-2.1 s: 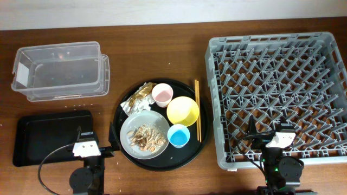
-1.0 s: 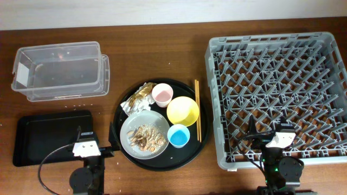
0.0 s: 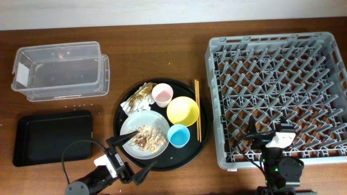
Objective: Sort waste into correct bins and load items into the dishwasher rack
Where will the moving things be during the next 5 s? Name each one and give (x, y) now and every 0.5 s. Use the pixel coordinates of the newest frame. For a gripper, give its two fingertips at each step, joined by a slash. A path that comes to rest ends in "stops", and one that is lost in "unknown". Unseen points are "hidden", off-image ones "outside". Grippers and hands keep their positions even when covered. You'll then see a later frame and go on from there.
gold foil wrapper: (140, 94) (140, 94) (140, 94) (140, 94) (140, 93) (140, 89) (115, 84) (91, 78) (71, 73) stops
robot's left gripper: (138, 132)/(156, 160) (117, 97)/(140, 106) (114, 96)/(140, 99) (123, 95)/(141, 99) (128, 97)/(138, 100) (133, 97)/(133, 97) (104, 62)/(104, 62) (66, 62)/(66, 61) (65, 57)/(74, 45) (123, 89)/(139, 89) (132, 103)/(145, 103)

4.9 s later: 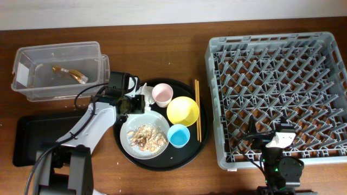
small crumpled white tissue: (144, 97) (144, 96) (144, 96) (144, 95) (128, 80) (89, 43) (89, 77) hidden (89, 77) stops
large white napkin: (136, 101) (136, 101) (136, 101) (136, 101) (136, 101) (136, 101) (136, 101) (136, 101) (137, 100) (139, 100) (105, 57)
robot's left gripper: (132, 104)/(145, 104) (139, 104)/(145, 103) (139, 100)/(142, 99) (138, 104)/(147, 102) (141, 97)/(141, 97) (88, 51)/(88, 51) (61, 65)/(78, 52) (122, 85)/(139, 85) (130, 101)/(147, 102) (134, 102)/(138, 102) (112, 70)/(112, 70)

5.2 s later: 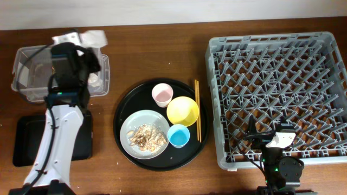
large white napkin: (92, 40) (88, 50) (84, 60) (80, 70) stops
robot's left gripper: (85, 50)/(85, 50) (52, 64)/(74, 53) (48, 83)/(79, 72) (57, 98)/(87, 87) stops
robot's right gripper: (252, 116)/(281, 117) (252, 116)/(281, 117) (252, 116)/(281, 117) (252, 116)/(281, 117) (253, 115)/(281, 117) (228, 131)/(238, 119) (230, 128)/(244, 116) (177, 136)/(203, 123) (147, 141)/(172, 126) (155, 145)/(171, 136) (160, 144)/(172, 138)

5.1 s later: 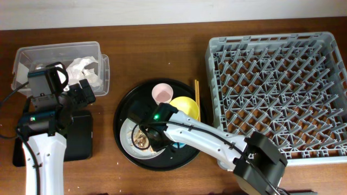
blue cup: (178, 136) (178, 136) (178, 135) (203, 110) (229, 86) (245, 77) (253, 80) (257, 88) (258, 89) stops
robot's right gripper: (161, 144)/(172, 139) (165, 144)/(170, 141) (169, 138)/(169, 138) (215, 91)/(215, 91) (251, 74)/(251, 74) (258, 73)/(258, 73) (261, 84)/(262, 87) (271, 75)/(272, 75) (260, 76)/(260, 76) (263, 84)/(263, 84) (227, 81)/(240, 81)

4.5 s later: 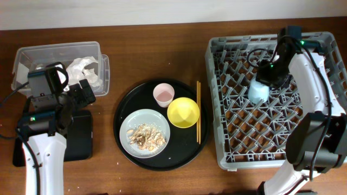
pink cup: (164, 95) (164, 95) (164, 95) hidden hidden hidden hidden hidden (257, 77) (241, 99) (237, 108)
robot's right gripper: (263, 84)/(263, 84) (227, 81)/(240, 81) (147, 103)/(167, 92) (148, 103)/(156, 96) (152, 102)/(156, 98) (151, 97)/(159, 90) (158, 99)/(158, 99) (191, 51)/(191, 51) (258, 77)/(258, 77) (237, 102)/(237, 102) (246, 105)/(246, 105)

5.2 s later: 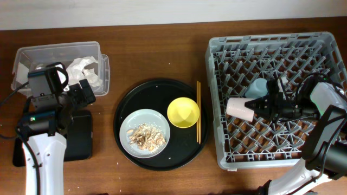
pink cup: (240, 109) (236, 108) (240, 104) (241, 106) (241, 107) (244, 111) (243, 111) (241, 111) (245, 114) (247, 116) (247, 116)
robot's right gripper: (245, 105)/(245, 105) (241, 105)/(241, 105) (247, 110)/(247, 111) (252, 114)/(253, 115) (236, 90)/(236, 90) (250, 107)/(250, 107) (212, 102)/(225, 102) (211, 111)/(218, 111) (217, 122)/(223, 121) (220, 125)/(228, 123) (180, 103)/(190, 100)

